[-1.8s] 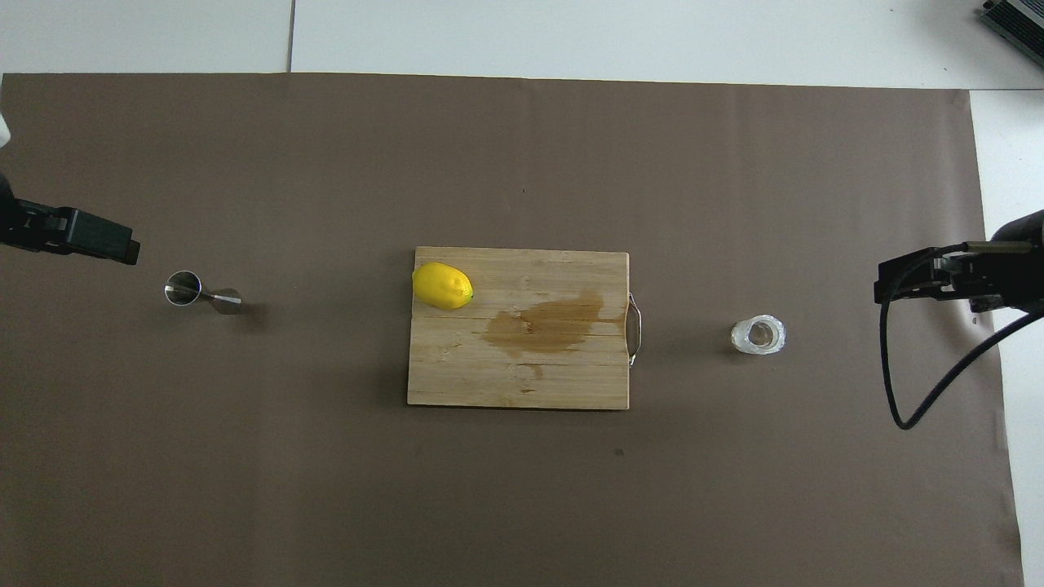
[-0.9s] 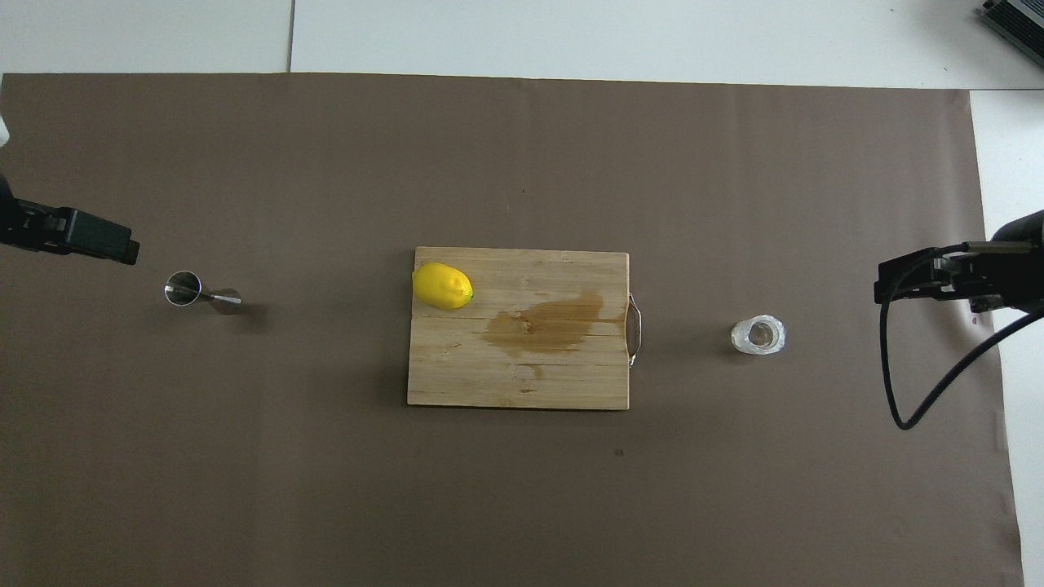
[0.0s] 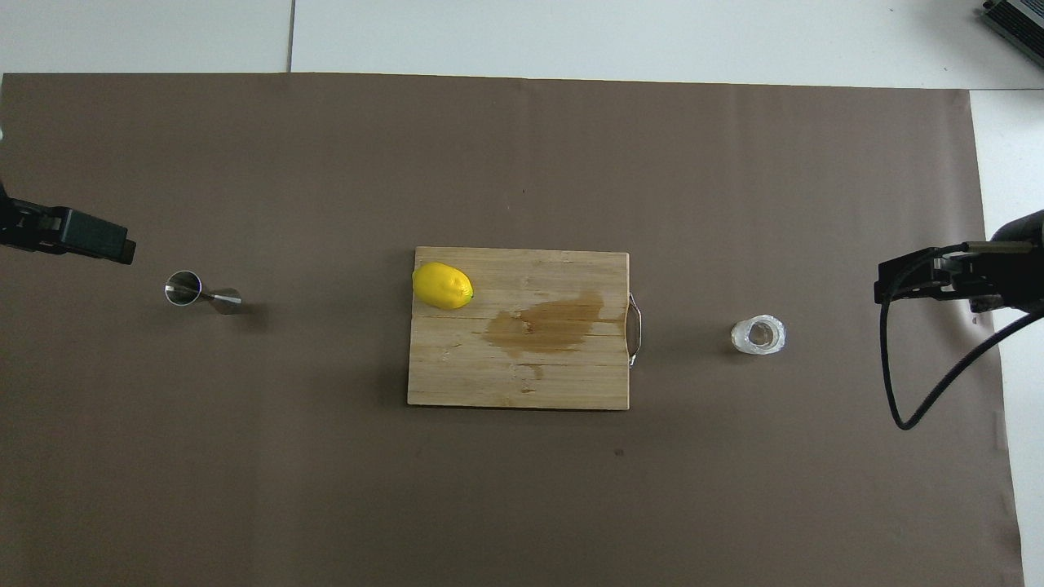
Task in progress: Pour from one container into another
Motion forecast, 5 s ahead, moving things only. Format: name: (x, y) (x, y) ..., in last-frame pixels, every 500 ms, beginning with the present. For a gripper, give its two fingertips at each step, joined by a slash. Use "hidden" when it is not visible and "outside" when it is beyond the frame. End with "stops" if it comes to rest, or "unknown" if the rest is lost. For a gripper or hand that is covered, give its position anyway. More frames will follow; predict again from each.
robot's left gripper: (120, 248)/(27, 237) (106, 246)/(15, 243) (81, 234)/(11, 262) (76, 240)/(32, 297) (71, 264)/(56, 330) (104, 275)/(105, 340) (128, 262)/(137, 324) (165, 265)/(172, 325) (177, 268)/(183, 328) (181, 267)/(187, 328) (184, 264)/(192, 325)
robot's right gripper: (973, 300)/(882, 292) (973, 300)/(882, 292) (973, 300)/(882, 292) (973, 300)/(882, 292) (995, 303)/(904, 291) (984, 300)/(891, 293) stops

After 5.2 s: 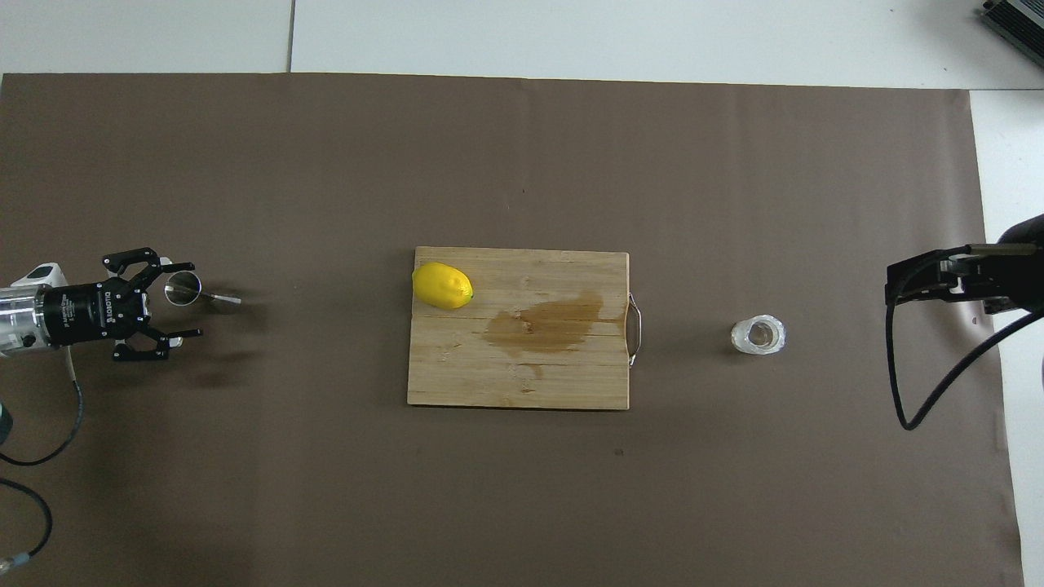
metal jigger: (201, 293) (201, 293) (201, 293) (201, 294) (203, 293) (207, 287) (218, 280) (282, 276) (378, 285) (485, 298) (510, 312)
robot's left gripper: (186, 264)/(194, 325) (187, 264)/(196, 324) (190, 265)/(198, 319) (198, 276)/(203, 306) (198, 274)/(203, 301) (206, 261)/(210, 289) (239, 247)/(242, 277) (314, 255)/(319, 285) (408, 261)/(418, 292) (487, 275)/(502, 303) (518, 294)/(533, 320)

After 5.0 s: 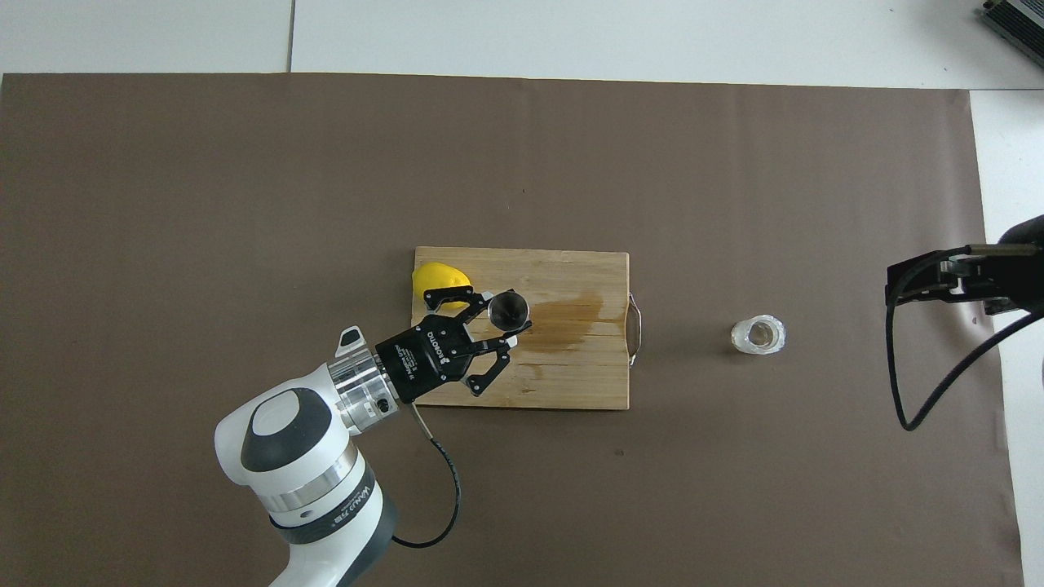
metal jigger: (509, 311) (531, 324) (542, 327) (548, 330) (547, 332) (544, 331) (543, 328) (539, 329) stops
robot's left gripper: (517, 293)/(532, 320) (541, 305)/(555, 331) (545, 306)/(559, 331) (546, 307)/(559, 332) (536, 298)/(561, 345) (525, 288)/(555, 343) (511, 280)/(539, 336) (486, 270)/(509, 329) (445, 266)/(457, 331) (374, 272)/(370, 341) (322, 262)/(305, 330)
robot's right gripper: (987, 303)/(893, 295) (987, 303)/(893, 296) (987, 303)/(893, 296) (983, 301)/(890, 299) (975, 294)/(885, 307) (943, 278)/(873, 320) (901, 278)/(860, 340) (835, 287)/(820, 351) (802, 292)/(799, 352) (780, 302)/(780, 360) (767, 309)/(767, 364)

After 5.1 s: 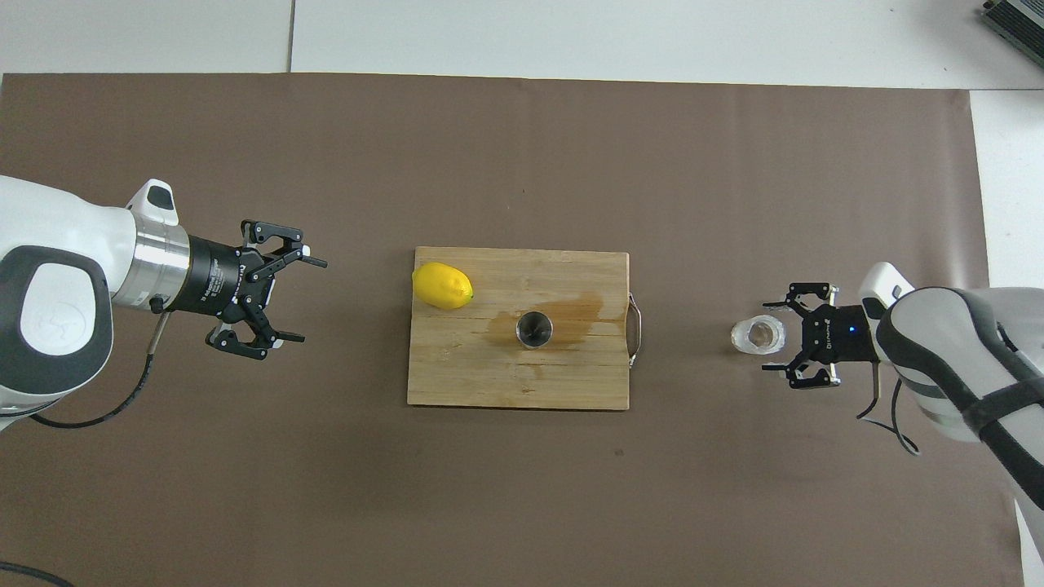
small clear glass: (759, 334) (759, 334) (759, 334) (759, 334) (756, 334) (745, 321) (737, 315) (666, 291) (624, 293) (591, 303) (577, 308)
robot's left gripper: (318, 261)/(299, 329) (283, 258)/(248, 320) (261, 253)/(207, 301) (211, 222)/(139, 254) (165, 190)/(80, 205) (138, 214)/(44, 210) (123, 233)/(30, 223) (99, 235)/(3, 227) (64, 259)/outside (69, 262)/outside (73, 263)/outside
robot's right gripper: (766, 309)/(766, 364) (758, 310)/(759, 366) (752, 312)/(752, 367) (747, 319)/(747, 358) (745, 322)/(744, 352) (734, 308)/(733, 338) (705, 289)/(700, 320) (662, 278)/(654, 310) (628, 280)/(619, 313) (602, 289)/(592, 323) (592, 291)/(583, 326)

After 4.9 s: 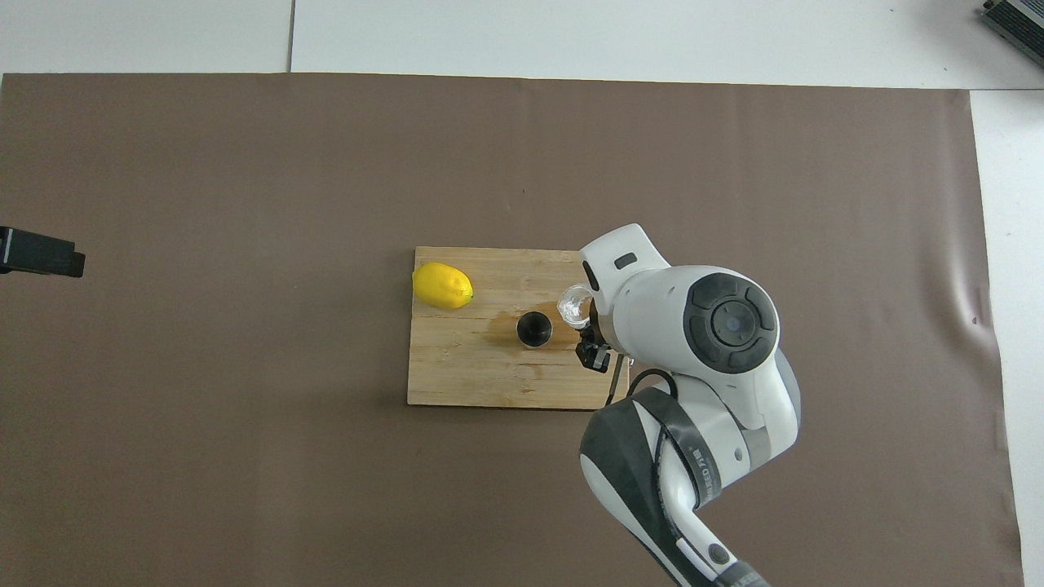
robot's left gripper: (71, 262)/outside (84, 266)/outside (91, 265)/outside (102, 264)/(4, 259) (99, 265)/(1, 258) (100, 270)/(1, 262) stops
robot's right gripper: (591, 292)/(581, 326) (589, 298)/(584, 333) (583, 297)/(581, 333) (576, 285)/(577, 321) (573, 286)/(578, 321) (572, 290)/(579, 325) (574, 285)/(582, 319) (575, 282)/(585, 316) (572, 284)/(582, 318) (570, 287)/(580, 321) (565, 295)/(576, 329)

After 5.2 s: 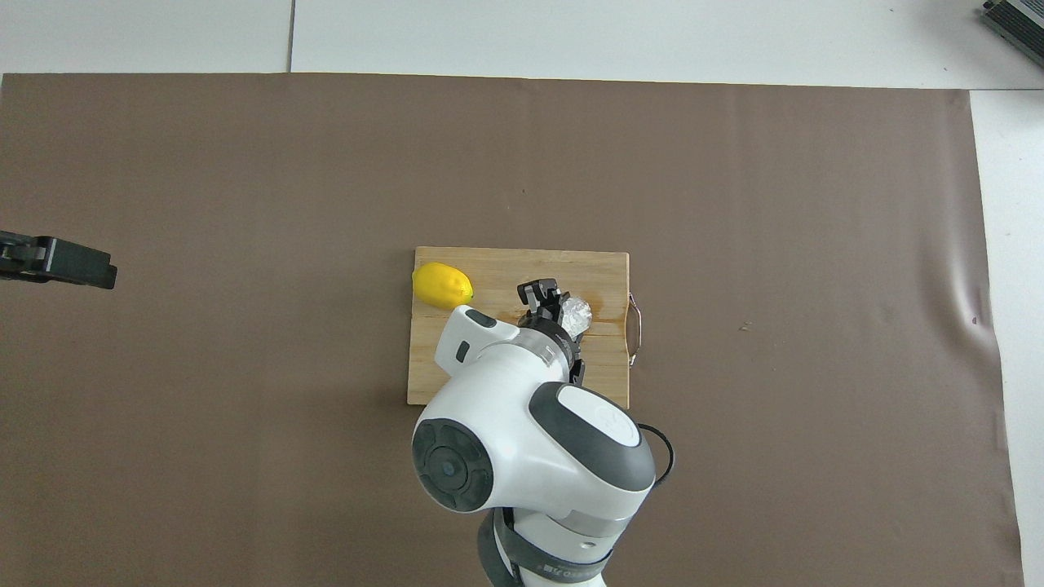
small clear glass: (568, 318) (577, 308) (587, 310) hidden hidden (703, 315) (733, 331) (767, 342) (781, 345) stops
robot's left gripper: (101, 274)/(4, 266) (102, 274)/(4, 266) (102, 274)/(5, 267) (102, 274)/(5, 267) (103, 274)/(6, 266) (106, 266)/(9, 258) (111, 262)/(16, 252) (131, 264)/(38, 251) stops
robot's right gripper: (567, 293)/(578, 327) (574, 287)/(583, 322) (586, 291)/(589, 327) (617, 292)/(619, 328) (669, 287)/(670, 321) (699, 303)/(701, 335) (729, 319)/(732, 350) (761, 326)/(764, 357) (771, 332)/(773, 362) (779, 317)/(783, 373) (820, 291)/(817, 350)

